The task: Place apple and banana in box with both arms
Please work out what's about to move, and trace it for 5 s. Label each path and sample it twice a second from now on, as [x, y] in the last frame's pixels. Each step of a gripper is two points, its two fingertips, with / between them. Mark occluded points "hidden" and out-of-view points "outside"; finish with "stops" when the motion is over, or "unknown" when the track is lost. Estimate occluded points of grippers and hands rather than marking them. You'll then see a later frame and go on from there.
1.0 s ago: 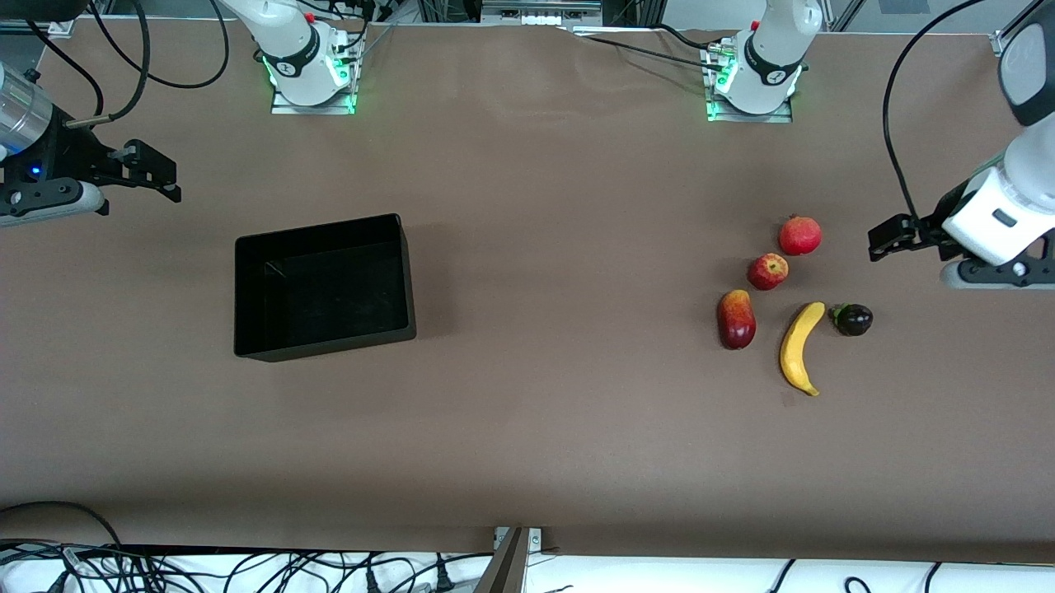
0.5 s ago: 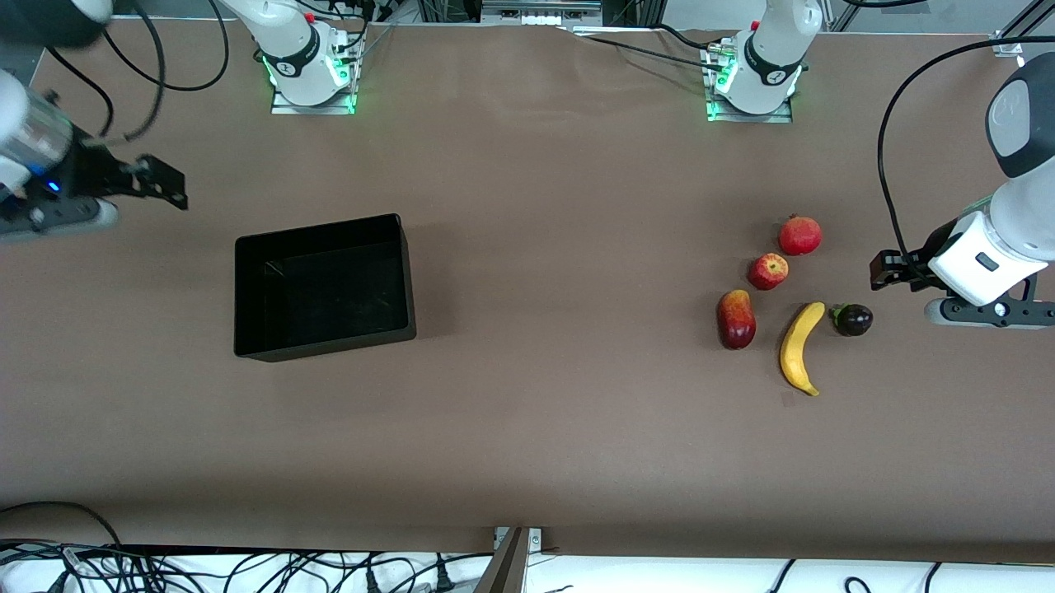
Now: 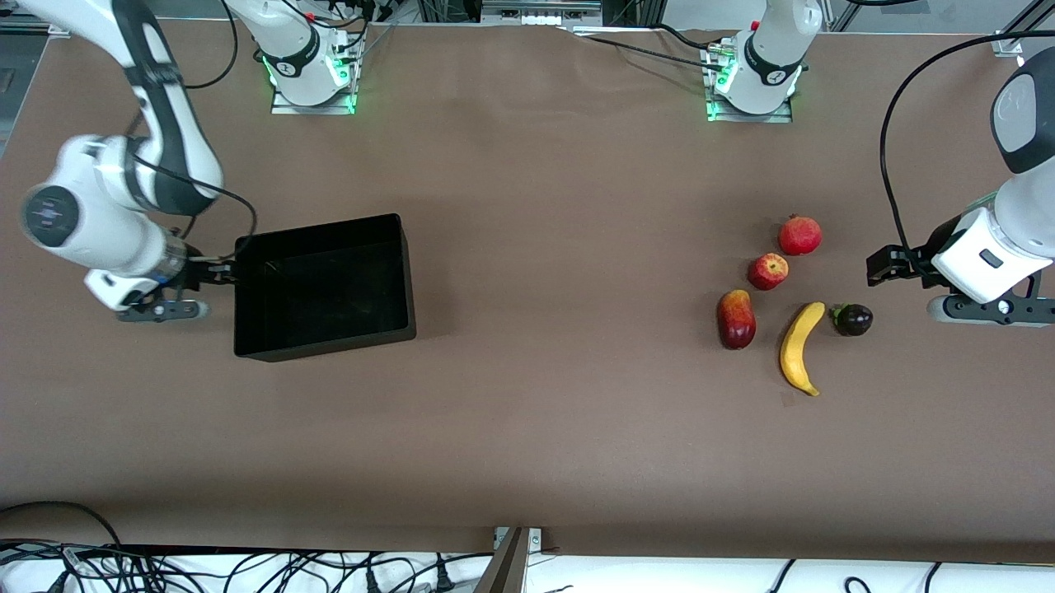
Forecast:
black box: [325, 287] [350, 293] [376, 300] [473, 297] [622, 303] [628, 314] stops
robot's left gripper: [872, 281]/[920, 283] [867, 278]/[931, 281] [867, 278]/[931, 281] [867, 278]/[931, 281] [867, 278]/[930, 281] [862, 268]/[924, 271] [821, 240]/[877, 246] [798, 251]/[850, 258] [760, 271]/[804, 277] [745, 272]/[783, 278] [761, 272]/[794, 279]
robot's right gripper: [197, 284]/[244, 282] [233, 292]/[263, 291] [263, 298]/[265, 298] [379, 296]/[381, 296] [536, 286]/[538, 286] [544, 298]/[546, 299] [537, 299]/[553, 299] [452, 318]/[503, 319] [253, 256]/[313, 253] [171, 188]/[234, 185] [152, 203]/[217, 200]

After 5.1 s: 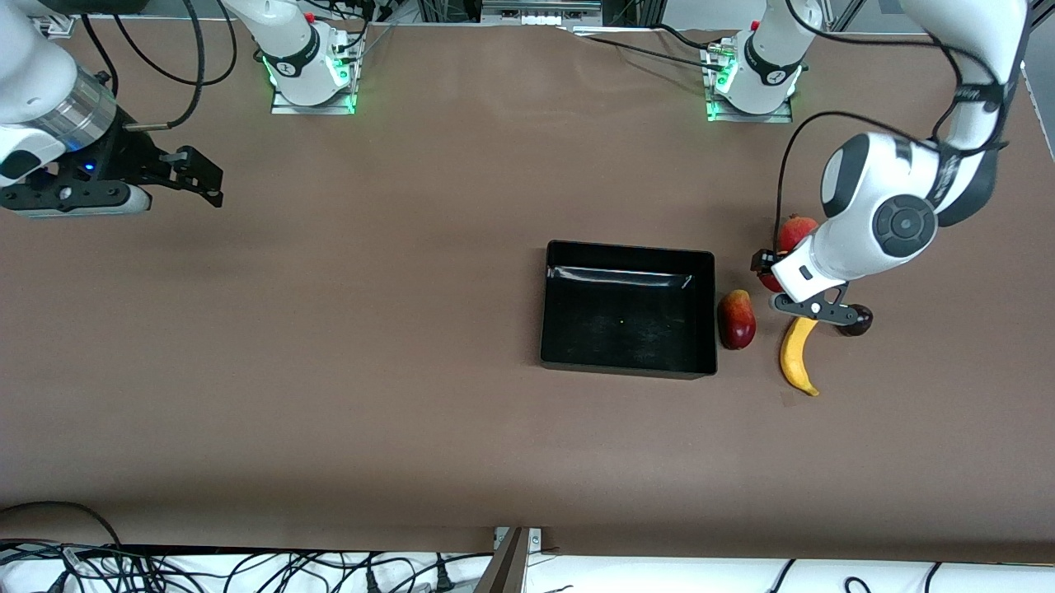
red-yellow apple: [775, 273] hidden hidden hidden [666, 280] [666, 280] [666, 280] hidden hidden hidden [666, 280]
yellow banana: [799, 348] [799, 348] [799, 348] [799, 348] [799, 348] [801, 344] [804, 340] [729, 330] [641, 318] [607, 314] [598, 312]
robot's left gripper: [760, 273]/[795, 280] [686, 279]/[722, 278] [646, 287]/[677, 284] [665, 284]/[712, 278] [784, 324]/[833, 337] [768, 332]/[805, 346] [787, 334]/[802, 340] [711, 309]/[729, 313] [602, 305]/[619, 308] [578, 303]/[596, 306] [655, 300]/[707, 305]
robot's right gripper: [149, 203]/[213, 200] [126, 200]/[192, 200] [116, 205]/[181, 207] [118, 208]/[184, 209] [128, 209]/[194, 209] stops

